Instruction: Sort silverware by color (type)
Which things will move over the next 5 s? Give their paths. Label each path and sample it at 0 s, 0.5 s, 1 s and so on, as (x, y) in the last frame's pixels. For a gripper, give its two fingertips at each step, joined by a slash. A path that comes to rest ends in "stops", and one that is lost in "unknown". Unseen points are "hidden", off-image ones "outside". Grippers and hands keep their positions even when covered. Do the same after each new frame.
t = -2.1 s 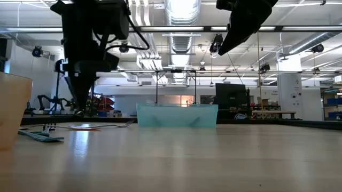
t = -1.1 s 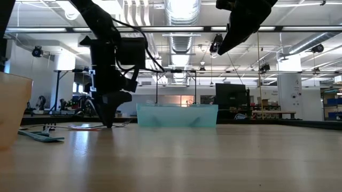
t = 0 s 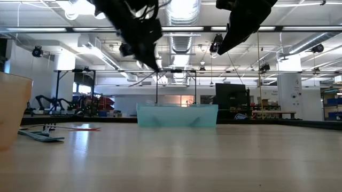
silver metal fork: (153, 74) (172, 90) (167, 112) (164, 122) stops
robot's left gripper: (157, 73)/(157, 73) (174, 88)/(174, 88) (166, 109)/(166, 109) (160, 96)/(162, 96) (122, 70)/(123, 70) (68, 88)/(65, 88) (65, 106)/(58, 113) (59, 113)/(48, 120) (69, 120)/(61, 126) (68, 126)/(59, 132) (67, 134)/(60, 135)

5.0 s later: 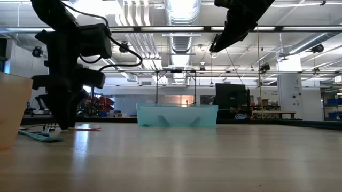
metal fork with orange handle: (59, 127) (59, 127) (71, 119) (101, 109) (102, 126) (102, 126) (102, 126) (113, 108) (141, 63) (168, 21) (170, 32)
robot's left gripper: (67, 134)/(60, 135) (64, 138)/(63, 138) (85, 119)/(85, 119) (117, 93)/(117, 93) (102, 108)/(102, 108) (103, 125)/(100, 128) (101, 131)/(98, 134) (98, 136)/(98, 137) (126, 104)/(126, 104) (185, 12)/(185, 12) (171, 33)/(171, 33)
robot's right gripper: (216, 49)/(216, 51) (216, 49)/(216, 51) (216, 49)/(216, 50) (216, 49)/(216, 50) (216, 49)/(216, 50) (216, 49)/(216, 50) (216, 49)/(216, 50) (216, 49)/(216, 50) (216, 49)/(216, 50) (215, 48)/(213, 48) (195, 29)/(196, 32)

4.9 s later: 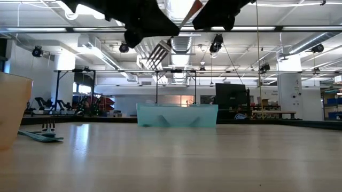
metal fork with orange handle: (175, 33) (146, 29) (149, 41) (150, 43) (154, 46) (159, 47) (197, 38) hidden hidden hidden hidden
robot's left gripper: (178, 32)/(178, 32) (150, 26)/(150, 26) (152, 38)/(152, 38) (153, 43)/(153, 43) (155, 44)/(155, 44) (155, 44)/(155, 44) (155, 46)/(156, 46) (152, 59)/(154, 58) (157, 52)/(158, 50) (155, 47)/(156, 44) (147, 48)/(147, 44)
robot's right gripper: (194, 26)/(195, 29) (192, 48)/(195, 51) (165, 39)/(170, 46) (157, 30)/(163, 37) (155, 32)/(161, 38) (157, 33)/(157, 33) (191, 43)/(191, 43) outside outside outside outside

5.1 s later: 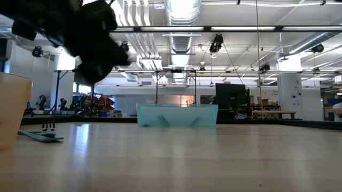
dark metal fork: (49, 131) (49, 131) (49, 131) (49, 131) (49, 131) (49, 131) (54, 130) (58, 130) (76, 122) (140, 93) (154, 100)
robot's left gripper: (131, 61)/(130, 57) (51, 82)/(48, 82) (47, 102)/(42, 103) (63, 106)/(58, 107) (52, 112)/(47, 112) (52, 120)/(38, 122) (51, 127)/(37, 130) (37, 141)/(36, 141) (80, 126)/(80, 126) (143, 88)/(143, 88) (171, 86)/(171, 86)
robot's right gripper: outside (306, 18)/(299, 21) (293, 26)/(286, 28) (284, 19)/(279, 21) (261, 19)/(258, 20) (262, 19)/(259, 20) (260, 17)/(257, 19) (258, 15)/(256, 17) (258, 15)/(256, 17) (256, 13)/(254, 15) (254, 10)/(252, 12)

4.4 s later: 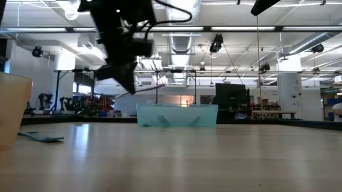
dark metal fork: (137, 92) (151, 99) (165, 106) (172, 115) (169, 121) stops
teal fork: (35, 137) (35, 137) (35, 137) (35, 137) (35, 137) (35, 137) (35, 137) (35, 137) (33, 137) (42, 132) (60, 106)
teal fork: (22, 132) (22, 132) (22, 132) (22, 132) (22, 132) (22, 132) (23, 132) (25, 132) (29, 131) stops
robot's left gripper: (131, 94)/(131, 94) (170, 78)/(170, 78) (174, 105)/(174, 105) (175, 110)/(175, 110) (171, 85)/(171, 83) (91, 69)/(87, 65) (21, 102)/(8, 99) (10, 129)/outside (18, 144)/(2, 147) (17, 132)/(15, 133) (38, 108)/(37, 108)
robot's right gripper: (256, 13)/(254, 15) (255, 11)/(252, 13) (253, 8)/(251, 11) (252, 8)/(250, 10) (252, 7)/(250, 10) (250, 5)/(248, 8) (250, 5)/(248, 8) (250, 5)/(248, 8) (250, 5)/(248, 8) (249, 3)/(247, 6) (248, 2)/(246, 5)

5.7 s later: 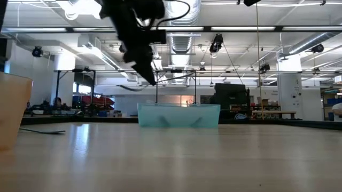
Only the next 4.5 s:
teal fork: (156, 83) (165, 109) (168, 119) (168, 123) stops
teal fork: (29, 131) (29, 131) (29, 131) (29, 131) (29, 131) (29, 131) (29, 131) (43, 128) (127, 70) (168, 84)
robot's left gripper: (152, 86)/(152, 86) (166, 110)/(166, 110) (169, 110)/(169, 110) (152, 78)/(151, 77) (66, 95)/(62, 93) (23, 123)/(15, 122) (16, 137)/(8, 138) (29, 131)/(29, 131) (119, 77)/(119, 77) (168, 81)/(168, 81)
robot's right gripper: (248, 2)/(246, 5) (248, 2)/(246, 5) (248, 2)/(246, 5) (248, 2)/(246, 5) outside/(244, 2) outside/(244, 2) outside/(237, 1) stops

